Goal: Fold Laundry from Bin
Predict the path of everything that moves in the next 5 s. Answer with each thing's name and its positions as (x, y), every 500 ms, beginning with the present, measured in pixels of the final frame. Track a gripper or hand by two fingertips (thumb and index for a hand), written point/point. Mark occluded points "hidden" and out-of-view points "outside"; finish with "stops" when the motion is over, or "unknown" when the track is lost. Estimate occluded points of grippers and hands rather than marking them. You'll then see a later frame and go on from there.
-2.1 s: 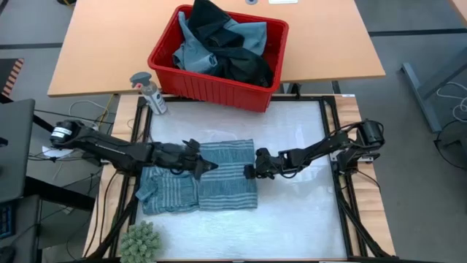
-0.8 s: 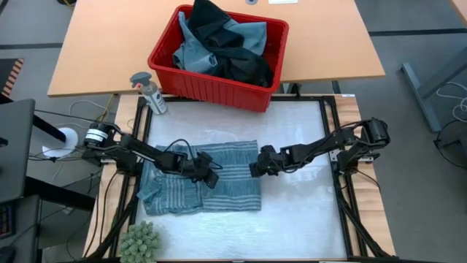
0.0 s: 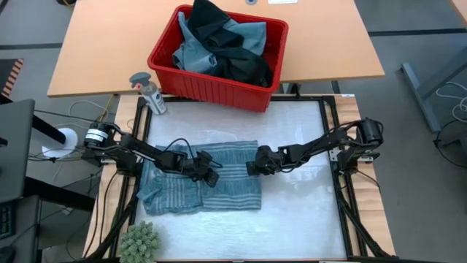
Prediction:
blue striped shirt: (201, 178) (208, 177) (234, 176) (234, 177) (235, 176) (238, 175) (254, 171) (254, 171) (254, 171) (253, 171) (249, 171)
robot's left gripper: (215, 175)/(215, 175) (221, 175)/(221, 175) (222, 168)/(222, 168) (217, 161)/(217, 161) (232, 175)/(232, 175) (238, 177)/(238, 177) (253, 176)/(253, 176) (261, 166)/(261, 166) (260, 166)/(260, 166) (254, 157)/(254, 157) (220, 165)/(220, 165)
robot's right gripper: (250, 174)/(255, 174) (262, 172)/(263, 172) (285, 171)/(286, 171) (279, 167)/(280, 167) (281, 166)/(282, 166) (285, 166)/(286, 166) (298, 159)/(299, 159) (296, 159)/(297, 159) (295, 159)/(296, 159) (293, 157)/(294, 157) (281, 153)/(282, 153)

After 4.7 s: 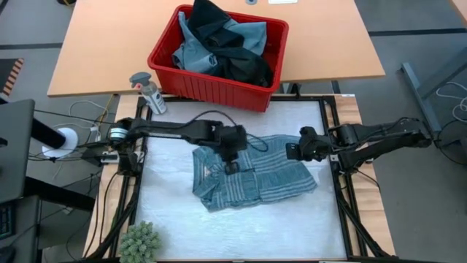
blue striped shirt: (252, 171) (247, 171) (237, 173) (229, 174) (226, 174) (226, 175) (227, 175) (230, 174) (232, 173) (229, 172) (226, 171)
robot's left gripper: (237, 157)/(237, 157) (211, 169)/(211, 169) (212, 171)/(212, 171) (203, 169)/(203, 169) (188, 163)/(188, 163) (186, 174)/(186, 174) (195, 181)/(195, 181) (209, 179)/(209, 179) (214, 174)/(214, 174) (201, 165)/(201, 165) (201, 162)/(201, 162)
robot's right gripper: (288, 156)/(289, 156) (272, 153)/(273, 153) (247, 154)/(248, 154) (232, 159)/(233, 159) (226, 160)/(227, 160) (225, 162)/(226, 161) (226, 162)/(227, 162) (228, 164)/(229, 163) (228, 163)/(229, 162) (226, 160)/(227, 160) (222, 164)/(228, 159)

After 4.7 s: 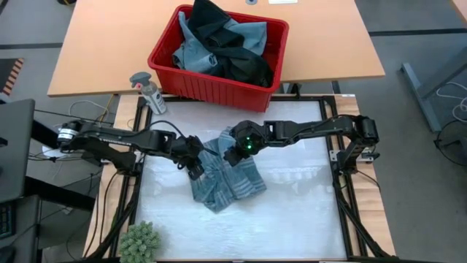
blue striped shirt: (227, 172) (225, 171) (223, 170) (223, 169) (223, 169) (229, 178) (238, 189) (247, 200) (251, 202) stops
robot's left gripper: (201, 162)/(201, 162) (200, 163)/(200, 163) (200, 158)/(200, 158) (208, 140)/(209, 143) (205, 135)/(206, 144) (210, 142)/(211, 152) (225, 159)/(227, 166) (247, 175)/(249, 180) (250, 145)/(250, 152) (239, 186)/(239, 186) (246, 193)/(246, 193)
robot's right gripper: (223, 160)/(226, 158) (222, 166)/(228, 160) (229, 166)/(235, 159) (240, 164)/(248, 158) (260, 186)/(269, 178) (264, 197)/(274, 190) (270, 203)/(280, 198) (270, 199)/(279, 194) (272, 205)/(279, 200) (292, 221)/(295, 219) (297, 222)/(298, 221)

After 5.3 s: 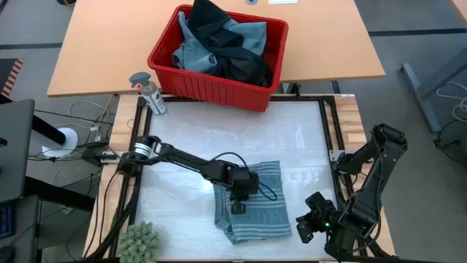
blue striped shirt: (251, 202) (275, 176) (287, 150) (289, 145) (289, 145) (293, 136) (299, 129) stops
human hand: outside outside outside outside outside outside outside outside (258, 261)/(263, 242) (255, 260)/(260, 242) (251, 259)/(254, 242)
robot's left gripper: (248, 197)/(248, 197) (269, 180)/(269, 180) (283, 132)/(283, 132) (230, 109)/(230, 109) (173, 94)/(173, 94) (157, 84)/(157, 84) (156, 85)/(156, 85) (149, 78)/(149, 78) (146, 79)/(151, 87) stops
robot's right gripper: (297, 220)/(298, 220) (297, 223)/(297, 222) (295, 210)/(296, 210) (276, 160)/(277, 160) (271, 151)/(271, 151) (276, 140)/(276, 140) (284, 124)/(284, 124) (257, 104)/(258, 103) (235, 79)/(239, 69) (230, 85)/(232, 73) (229, 86)/(232, 74)

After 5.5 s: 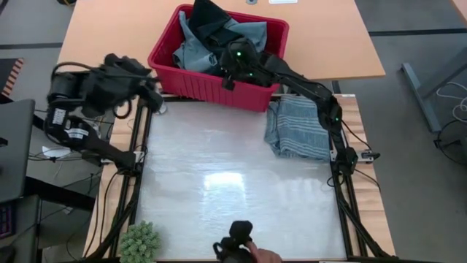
red plastic bin: (220, 58) (221, 59) (221, 59) (222, 59) (222, 59) (222, 60) (224, 64) (225, 67) (225, 67) (221, 70) (220, 75)
dark denim jeans: (230, 46) (230, 47) (230, 47) (231, 47) (231, 47) (231, 49) (230, 54) (229, 57) (229, 57) (227, 62) (225, 66)
light blue jeans: (217, 45) (218, 46) (219, 46) (219, 46) (219, 46) (219, 47) (220, 52) (221, 56) (221, 56) (217, 61) (215, 66)
human hand: (247, 258)/(248, 243) (265, 260)/(269, 248) (284, 262)/(289, 254) outside outside outside outside outside outside outside outside
robot's left gripper: (151, 69)/(158, 75) (160, 73)/(165, 78) (158, 72)/(163, 77) (164, 64)/(167, 67) (178, 54)/(178, 54) (174, 68)/(174, 68) (193, 85)/(193, 85) (189, 77)/(189, 77) (180, 82)/(180, 82) (172, 100)/(172, 100) (180, 95)/(180, 95)
robot's right gripper: (222, 65)/(223, 64) (237, 86)/(237, 86) (258, 94)/(258, 94) (268, 74)/(268, 74) (279, 73)/(279, 73) (276, 82)/(276, 82) (274, 80)/(274, 80) (273, 80)/(273, 80) (274, 81)/(274, 81) (274, 81)/(274, 81) (268, 82)/(269, 82)

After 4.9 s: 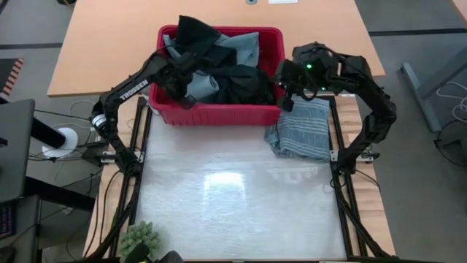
dark denim jeans: (225, 66) (225, 66) (226, 66) (226, 66) (230, 55) (316, 99) (292, 152) (277, 166) (266, 166) stops
light blue jeans: (215, 66) (215, 66) (215, 66) (215, 66) (215, 69) (223, 77) (226, 79) stops
human hand: outside outside (265, 242)/(274, 209) (268, 238)/(275, 213) (310, 255)/(323, 241) outside outside outside outside outside outside
robot's left gripper: (178, 98)/(178, 98) (182, 80)/(183, 82) (181, 80)/(188, 90) (179, 78)/(188, 87) (178, 75)/(187, 84) (179, 68)/(188, 79) (182, 69)/(190, 80) (194, 88)/(197, 99) (214, 100)/(216, 112) (269, 124)/(269, 137) (278, 146)/(276, 159)
robot's right gripper: (270, 81)/(270, 81) (249, 70)/(250, 67) (238, 73)/(243, 62) (246, 74)/(247, 72) (254, 19)/(254, 18) (381, 102)/(380, 100) (269, 172)/(268, 171) (244, 204)/(242, 198) (294, 212)/(293, 203) (327, 217)/(327, 207) (322, 229)/(323, 219)

